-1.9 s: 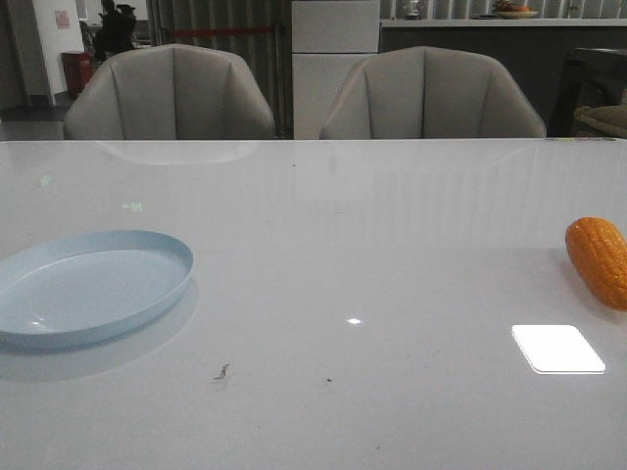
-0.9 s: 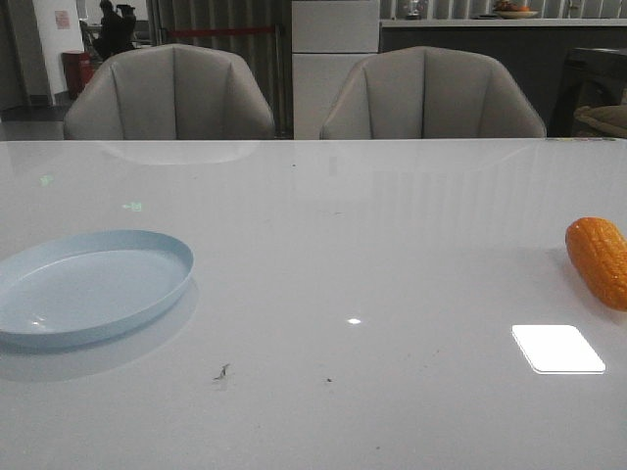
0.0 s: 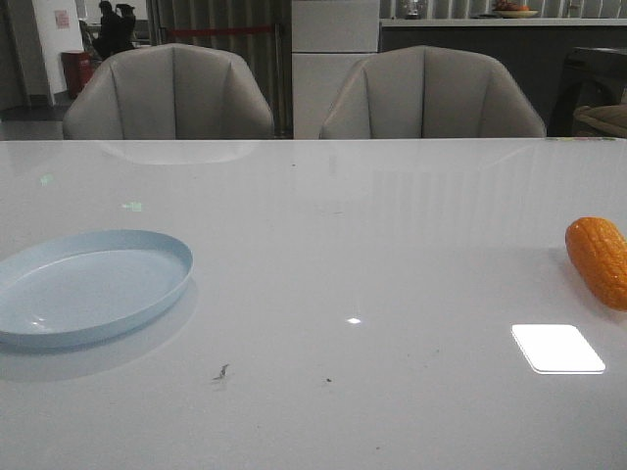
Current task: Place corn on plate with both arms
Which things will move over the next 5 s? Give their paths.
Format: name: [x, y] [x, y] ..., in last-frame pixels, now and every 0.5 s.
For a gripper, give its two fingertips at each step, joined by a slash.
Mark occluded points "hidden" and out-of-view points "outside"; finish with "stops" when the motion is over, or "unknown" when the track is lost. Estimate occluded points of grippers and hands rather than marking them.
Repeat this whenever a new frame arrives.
light blue plate: [85, 287] [85, 287] [85, 287] [85, 287] [85, 287] [85, 287] [85, 287] [89, 286] [106, 282] [171, 230] [278, 235]
robot's left gripper: outside outside outside outside outside outside outside/[23, 264] outside/[28, 310] [3, 304]/[19, 304] [76, 220]/[88, 218] [203, 209]/[214, 207]

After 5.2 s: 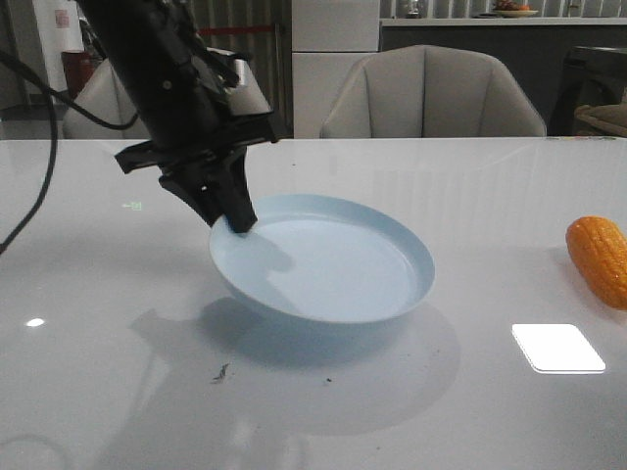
light blue plate: [322, 259] [334, 314] stops
robot's left gripper: [233, 239]/[244, 238] [241, 303]/[259, 302] [222, 285]/[256, 286] [202, 98]/[234, 99] outside outside outside outside stops
robot's right gripper: outside outside outside outside outside outside outside [602, 133]/outside [599, 220]/outside [591, 280]/outside [598, 280]/outside

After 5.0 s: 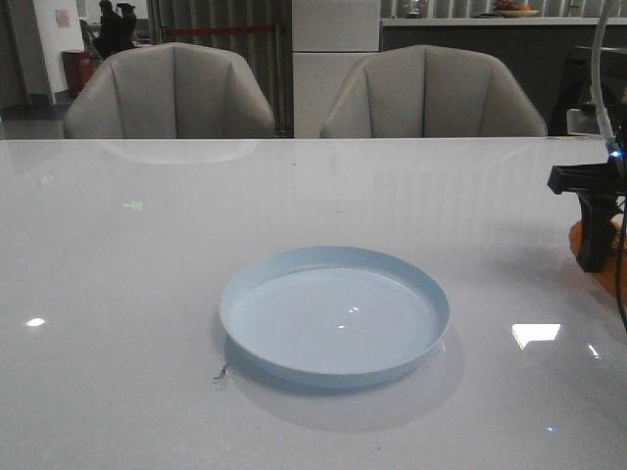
orange corn cob: [608, 262] [584, 204] [464, 175] [380, 242] [348, 273] [336, 289] [335, 296] stops
robot's right gripper: [598, 280]/outside [560, 214]/[605, 215] [441, 193]/[474, 188] [356, 253]/[384, 244] [323, 316]/[344, 299] [320, 314]/[343, 296] [295, 203]/[318, 188] [344, 52]/[380, 51] outside outside outside

